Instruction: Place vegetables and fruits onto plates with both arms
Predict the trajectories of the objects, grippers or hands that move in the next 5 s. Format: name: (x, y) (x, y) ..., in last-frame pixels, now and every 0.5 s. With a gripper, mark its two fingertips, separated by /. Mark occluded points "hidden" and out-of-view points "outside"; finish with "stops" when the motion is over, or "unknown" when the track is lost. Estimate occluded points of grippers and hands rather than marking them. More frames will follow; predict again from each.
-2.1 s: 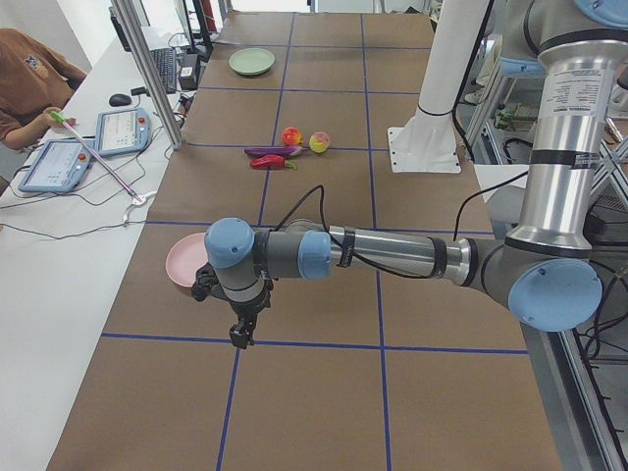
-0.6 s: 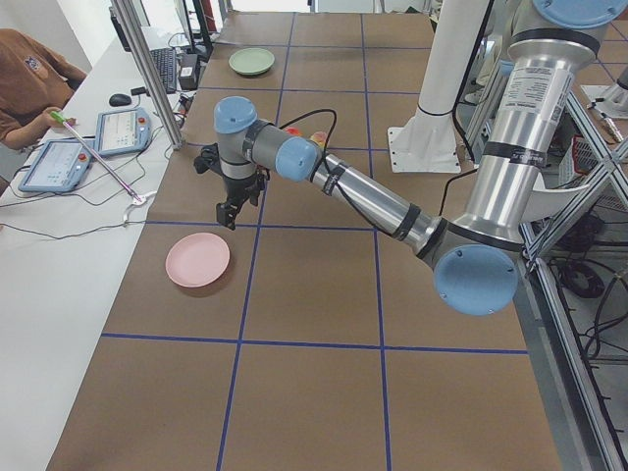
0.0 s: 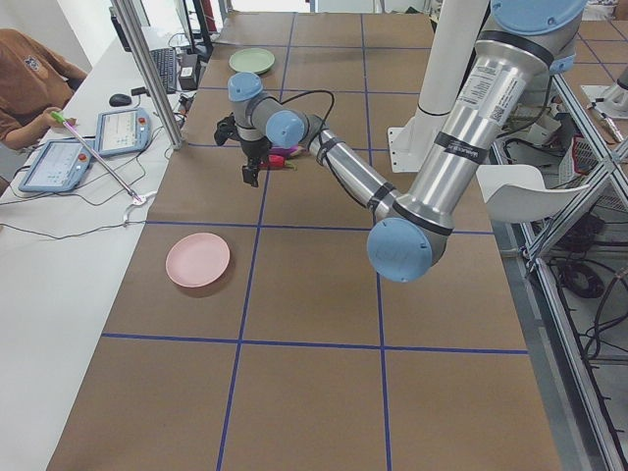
red chili pepper: (270, 162) (270, 162) (270, 162) (270, 162) (270, 163) (270, 164) (261, 161) (232, 165) (195, 178) (173, 214) (172, 234)
robot's left gripper: (254, 186)/(265, 165) (256, 168)/(262, 148) (264, 164)/(268, 146) (265, 168)/(268, 154) (266, 170)/(270, 157) (270, 170)/(273, 158) (269, 167)/(270, 161) (238, 162)/(239, 155) (200, 182)/(202, 175) (179, 220)/(182, 213) (173, 255)/(176, 248)
robot's right gripper: (308, 6)/(307, 0) (305, 6)/(305, 0) (299, 9)/(300, 4) (293, 12)/(295, 8) (290, 12)/(292, 8) (290, 13)/(292, 9) (286, 18)/(289, 14) (282, 29)/(285, 25) (277, 55)/(282, 49) (274, 86)/(280, 77) (272, 110)/(279, 99)

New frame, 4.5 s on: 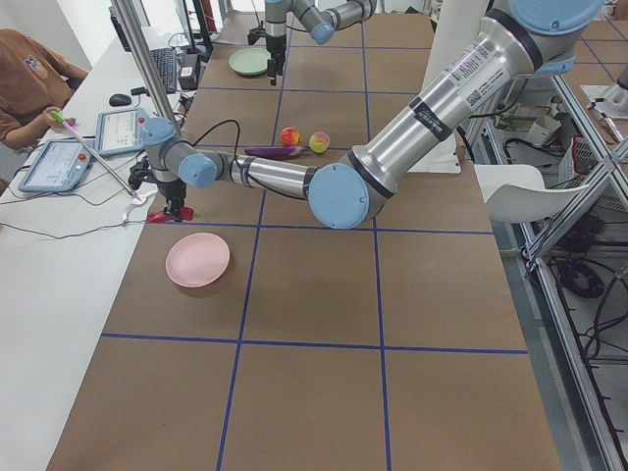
red chili pepper: (173, 215) (172, 234) (171, 254) (175, 261) (180, 262) (182, 258) stops
red-orange pomegranate: (290, 136) (290, 136) (290, 136) (290, 136) (290, 136) (290, 136) (287, 132) (276, 119) (264, 101) (251, 78) (241, 59)
robot's left gripper: (179, 221)/(182, 213) (173, 256)/(176, 248) (176, 263)/(180, 257) (176, 266)/(180, 259) (171, 268)/(182, 252) (169, 267)/(182, 248) (169, 265)/(182, 246) (172, 253)/(183, 234) (198, 210)/(206, 190) (233, 165)/(236, 146) (249, 155)/(251, 137)
robot's right gripper: (274, 86)/(280, 77) (272, 110)/(279, 100) (277, 125)/(283, 114) (282, 133)/(287, 120) (285, 138)/(289, 126) (289, 142)/(294, 129) (291, 143)/(294, 133) (281, 133)/(285, 124) (261, 102)/(268, 96) (246, 76)/(254, 70) (241, 61)/(247, 53)

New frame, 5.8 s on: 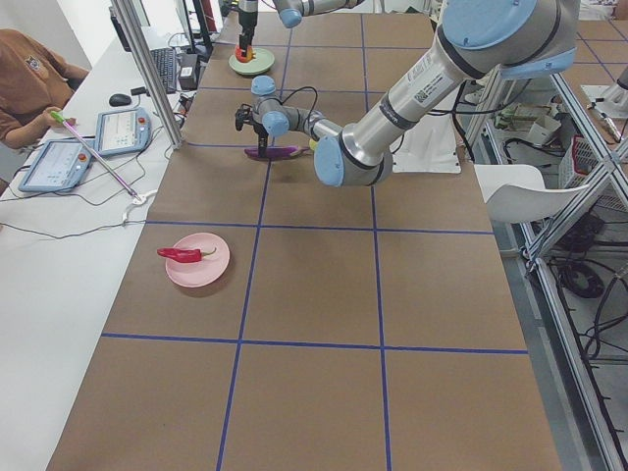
purple eggplant: (275, 151) (266, 149) (256, 148) (236, 150) (211, 154) (203, 179) (197, 208) (194, 232) (199, 238) (204, 243) (204, 243)
robot's left gripper: (262, 158)/(264, 144) (263, 156)/(264, 149) (249, 154)/(249, 147) (222, 151)/(224, 144) (195, 158)/(199, 151) (180, 191)/(184, 184) (174, 226)/(179, 219) (179, 241)/(184, 233) (188, 245)/(193, 238) (185, 251)/(194, 240) (177, 247)/(189, 230)
robot's right gripper: (245, 59)/(250, 51) (247, 57)/(251, 49) (247, 54)/(249, 46) (251, 60)/(254, 51) (254, 66)/(257, 55) (254, 60)/(257, 51) (258, 61)/(263, 54) (269, 75)/(276, 68) (277, 84)/(284, 76) (285, 92)/(292, 84) (298, 108)/(304, 99)

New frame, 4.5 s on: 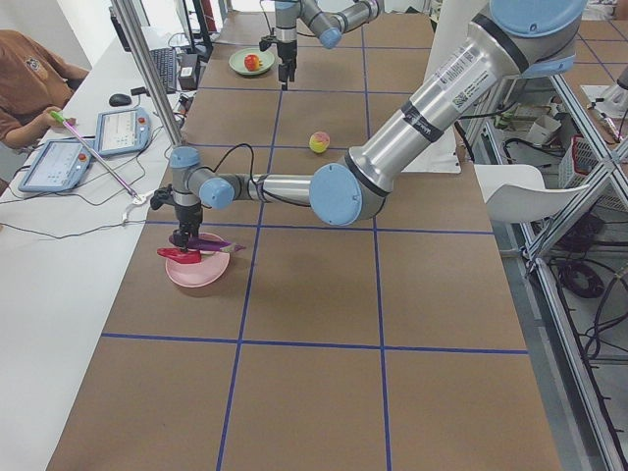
yellow-pink peach: (319, 142) (319, 142) (319, 142) (319, 142) (319, 142) (319, 142) (319, 142) (319, 143) (319, 142) (313, 134) (300, 113)
robot's left gripper: (185, 251)/(194, 240) (176, 247)/(189, 230) (174, 241)/(186, 224) (173, 240)/(186, 222) (173, 240)/(185, 222) (173, 240)/(186, 222) (173, 240)/(186, 222) (172, 235)/(185, 217) (176, 227)/(188, 206) (192, 226)/(206, 204) (213, 255)/(229, 231)
robot's right gripper: (286, 93)/(292, 85) (299, 108)/(304, 100) (307, 125)/(313, 114) (310, 135)/(315, 123) (313, 141)/(318, 129) (314, 145)/(319, 131) (315, 147)/(320, 133) (317, 149)/(322, 136) (318, 149)/(322, 138) (313, 143)/(317, 132) (298, 122)/(304, 113)

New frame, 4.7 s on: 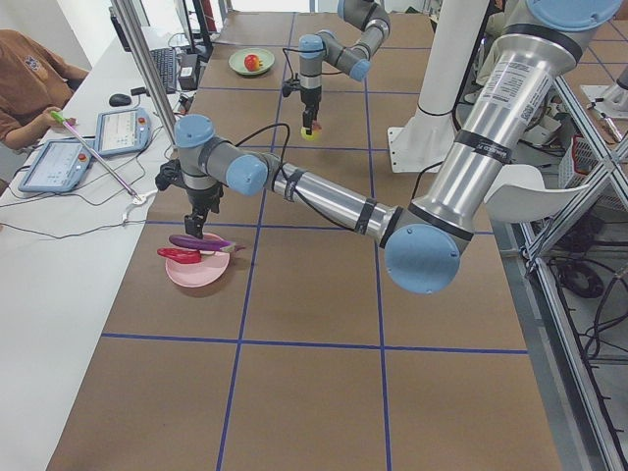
yellow-pink peach: (311, 131) (292, 102) (273, 73) (258, 52) (251, 44) (245, 38) (246, 44) (247, 49) stops
robot's left gripper: (199, 237)/(215, 214) (221, 265)/(237, 239) (234, 293)/(248, 265) (247, 307)/(262, 277) (262, 322)/(278, 291) stops
robot's right gripper: (308, 135)/(313, 126) (289, 110)/(295, 102) (267, 76)/(272, 68) (258, 52)/(260, 44) (253, 39)/(254, 32) (246, 42)/(247, 34) (244, 45)/(245, 35) (249, 56)/(248, 46) (250, 58)/(249, 46) (250, 42)/(250, 31) (272, 22)/(273, 15)

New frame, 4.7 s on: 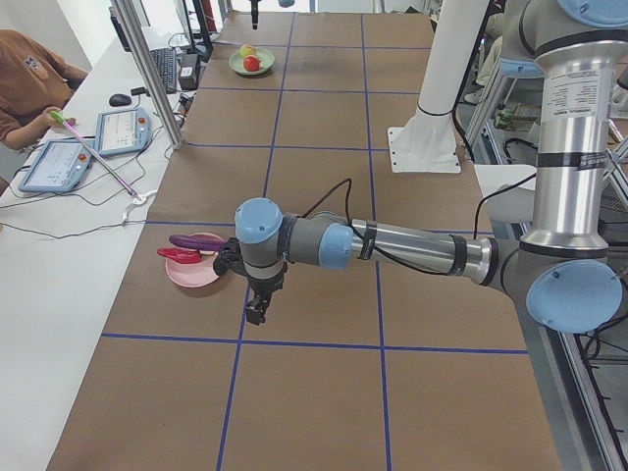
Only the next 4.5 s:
robot's left gripper: (261, 320)/(277, 289) (262, 320)/(279, 289) (264, 324)/(281, 293) (265, 330)/(282, 299) (266, 332)/(282, 300) (266, 334)/(282, 302) (268, 338)/(283, 305) (273, 340)/(286, 307) stops
robot's right gripper: (257, 33)/(256, 23) (282, 20)/(283, 13) (296, 18)/(297, 12) (302, 10)/(305, 5) (309, 6)/outside stops

